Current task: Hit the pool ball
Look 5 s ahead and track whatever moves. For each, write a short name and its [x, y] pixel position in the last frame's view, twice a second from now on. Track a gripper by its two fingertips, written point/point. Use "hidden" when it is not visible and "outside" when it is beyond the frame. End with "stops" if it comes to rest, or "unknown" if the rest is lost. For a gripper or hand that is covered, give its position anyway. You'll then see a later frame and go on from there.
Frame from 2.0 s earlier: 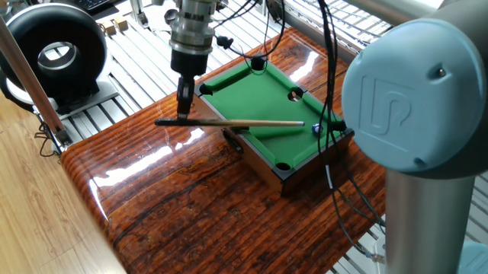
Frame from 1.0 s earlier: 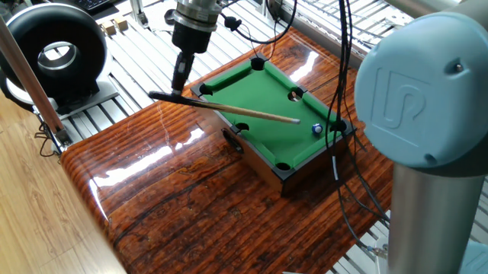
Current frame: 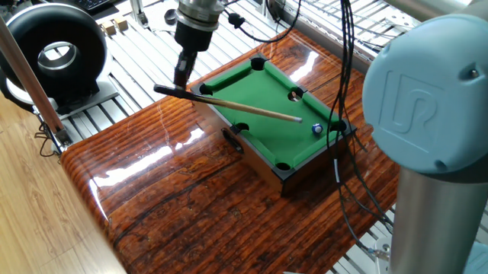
wooden pool cue with black handle: [228, 104] [242, 106] [246, 108] [245, 107] [244, 106] [245, 106] [246, 109] [243, 118] [244, 124] stops
gripper: [180, 94]/[180, 94] [194, 97]/[194, 97] [198, 101]/[198, 100] [204, 101]/[204, 101] [198, 96]/[198, 96] [196, 94]/[196, 94] [195, 97]/[195, 97] [192, 108]/[192, 107] [194, 116]/[194, 115] stops

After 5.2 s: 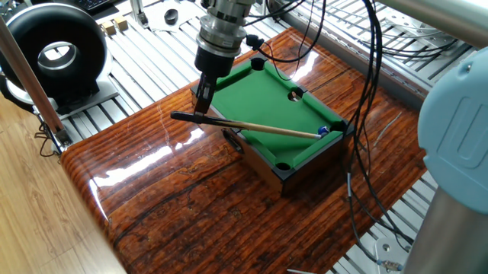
wooden pool cue with black handle: [246, 126] [248, 124] [251, 121] [239, 107] [239, 97] [248, 92] [252, 91] [254, 91] [258, 92] [274, 95] [266, 89]
gripper: [197, 119]/[197, 119] [206, 119]/[207, 118] [203, 115]/[203, 115] [189, 98]/[189, 98] [191, 82]/[191, 82] [204, 77]/[204, 76] [208, 73]/[208, 73] [209, 72]/[209, 71] [212, 71]/[212, 71] [230, 78]/[230, 77] [222, 68]/[223, 68]

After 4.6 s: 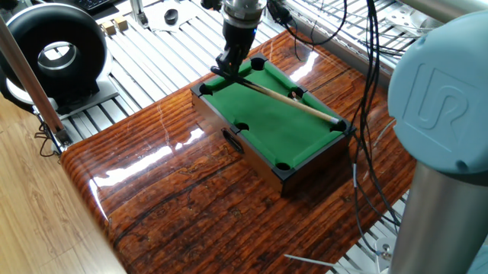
wooden pool cue with black handle: [274, 95] [264, 87] [252, 82] [245, 79] [241, 79] [237, 78] [236, 77] [237, 76] [236, 70] [237, 59] [244, 52]
gripper: [230, 77]/[230, 77] [221, 67]/[221, 67] [211, 59]/[211, 59] [205, 56]/[206, 55] [204, 54]/[204, 54] [199, 53]/[199, 53] [198, 53]/[198, 52] [197, 55]/[205, 49] [193, 57]/[208, 44] [193, 56]/[209, 44] [197, 54]/[213, 41]

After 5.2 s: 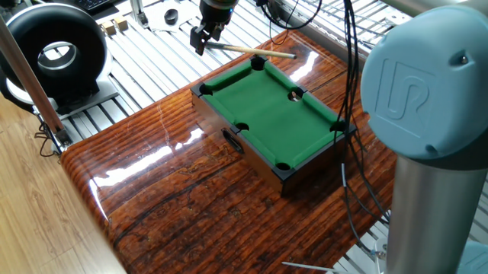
wooden pool cue with black handle: [246, 50] [248, 53] [264, 54] [267, 55] stops
gripper: [200, 53]/[214, 41] [212, 47]/[216, 43] [224, 45]/[224, 45] [232, 46]/[233, 45] [236, 45]/[236, 45] stops

